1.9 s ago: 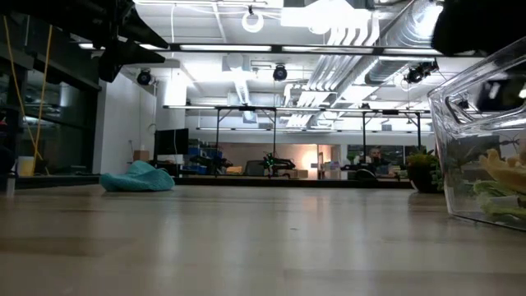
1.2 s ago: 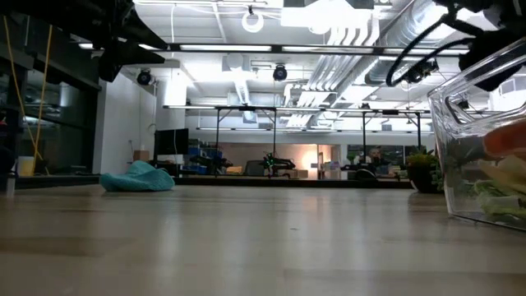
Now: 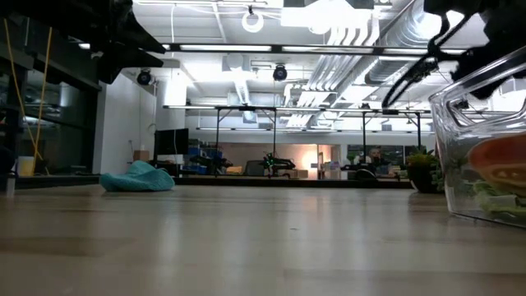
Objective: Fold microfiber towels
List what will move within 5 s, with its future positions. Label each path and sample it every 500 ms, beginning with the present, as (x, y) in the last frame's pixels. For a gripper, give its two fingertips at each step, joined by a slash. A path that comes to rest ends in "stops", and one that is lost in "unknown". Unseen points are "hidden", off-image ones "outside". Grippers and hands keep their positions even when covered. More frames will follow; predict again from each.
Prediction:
teal microfiber towel: (138, 179) (138, 179) (138, 179) (138, 179) (138, 179) (138, 179) (138, 179) (139, 179) (141, 179) (142, 179) (149, 174)
robot's left gripper: (163, 64)/(165, 53) (163, 64)/(165, 53) (163, 65)/(165, 54) (163, 65)/(165, 54) (163, 66)/(165, 55) (167, 50)/(168, 37) (148, 91)/(155, 85) (124, 160)/(135, 158) (113, 175)/(129, 175) (124, 181)/(137, 179) (146, 173)/(147, 173)
robot's right gripper: outside outside outside outside outside (468, 53)/(468, 53) (349, 69)/(355, 79) (294, 81)/(304, 97) (291, 87)/(301, 103) stops

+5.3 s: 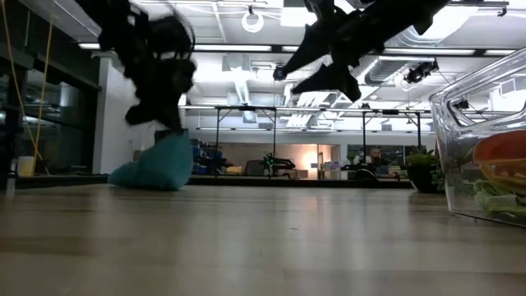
teal microfiber towel: (159, 166) (190, 125) (176, 146) (169, 158) (169, 160) (173, 158) (187, 156) (237, 148) (254, 128) (255, 121) (264, 109)
robot's left gripper: (180, 136)/(180, 136) (199, 30)/(199, 30) (179, 40)/(179, 40) (161, 113)/(161, 113) (170, 107)/(170, 107) (174, 105)/(174, 105) (182, 99)/(182, 99) (195, 71)/(195, 71) (207, 47)/(207, 47) (201, 48)/(201, 48) (199, 55)/(199, 55)
robot's right gripper: (283, 75)/(292, 92) (276, 60)/(284, 78) (278, 61)/(284, 79) (275, 122)/(285, 135) (244, 177)/(257, 185) (246, 188)/(260, 191) (264, 199)/(265, 199) (310, 144)/(310, 144) (318, 69)/(318, 69) (328, 51)/(328, 51) (332, 43)/(332, 43)

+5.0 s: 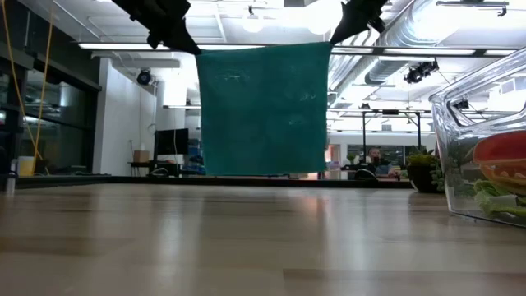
teal microfiber towel: (264, 109) (269, 141) (270, 154) (265, 163) (265, 178) (264, 180) (264, 182) (269, 187) (270, 188) (270, 188) (282, 189)
robot's left gripper: (199, 55)/(199, 55) (191, 96)/(191, 96) (174, 124)/(174, 124) (184, 139)/(184, 139) (196, 159)/(196, 159) (196, 168)/(196, 168) (193, 170)/(195, 170) (194, 162)/(203, 160) (207, 67)/(209, 54) (206, 10)/outside (207, 16)/outside
robot's right gripper: (332, 43)/(332, 43) (351, 88)/(351, 88) (370, 113)/(370, 113) (355, 129)/(355, 129) (347, 165)/(347, 165) (344, 175)/(344, 175) (340, 173)/(341, 173) (334, 171)/(348, 174) (331, 168)/(351, 175) (334, 193)/(356, 198) (336, 194)/(351, 198)

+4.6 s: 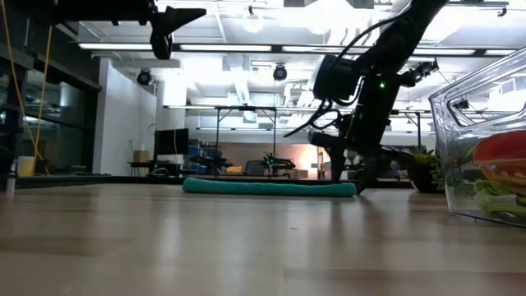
teal microfiber towel: (270, 188) (286, 189) (314, 188) (379, 180) (377, 173) (362, 178) (357, 184) (353, 188) stops
robot's left gripper: (206, 11)/outside (206, 18)/(205, 1) (206, 23)/(206, 6) (206, 25)/(206, 9) (206, 26)/(206, 10) (206, 27)/(206, 11) (206, 27)/(206, 11) (206, 28)/(206, 12) (206, 31)/(207, 15) stops
robot's right gripper: (334, 193)/(355, 198) (338, 195)/(350, 198) (384, 186)/(384, 186) (430, 142)/(430, 142) (373, 137)/(373, 137) (342, 152)/(342, 152) (325, 161)/(328, 162) (329, 141)/(348, 150) (370, 162)/(390, 164) (378, 173)/(396, 178) (372, 179)/(392, 189)

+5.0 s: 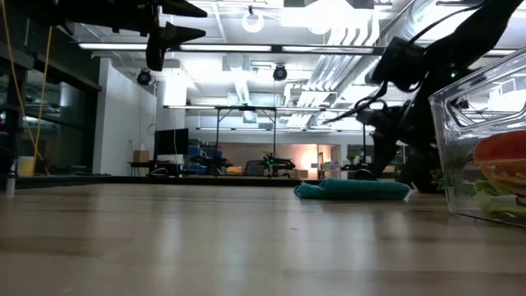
teal microfiber towel: (352, 190) (347, 190) (355, 177) (410, 56) (514, 12) (496, 49) (501, 95) (501, 120) (501, 140) stops
robot's left gripper: (206, 33)/(207, 17) (205, 38)/(207, 23) (205, 39)/(207, 24) (204, 42)/(207, 27) (204, 42)/(207, 27) (203, 44)/(207, 30) (203, 49)/(206, 35) stops
robot's right gripper: (372, 179)/(392, 189) (360, 188)/(377, 197) (366, 161)/(367, 162) (401, 30)/(401, 30) outside outside outside outside outside outside outside/(472, 7)

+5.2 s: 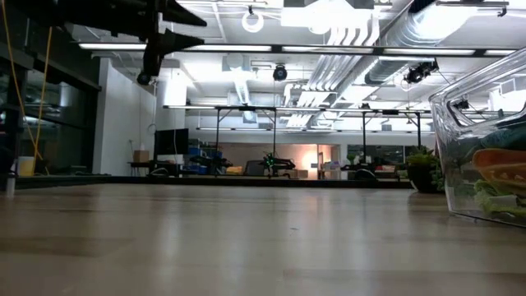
gray microfiber towel: hidden hidden hidden hidden hidden hidden hidden (4, 201) (73, 191) (141, 180) (182, 173)
robot's left gripper: (205, 42)/(207, 27) (207, 10)/outside outside outside (103, 34)/(83, 7) outside outside (7, 206)/outside (182, 172)/(182, 173) (231, 137)/(231, 137) (181, 111)/(181, 111)
robot's right gripper: outside/(413, 11) (309, 33)/(313, 54) (299, 9)/(303, 23) (300, 16)/(305, 31) (302, 24)/(306, 38) (305, 35)/(309, 47) (306, 38)/(311, 50) (306, 39)/(311, 52) (307, 42)/(313, 56) (306, 67)/(314, 83) (267, 119)/(274, 134)

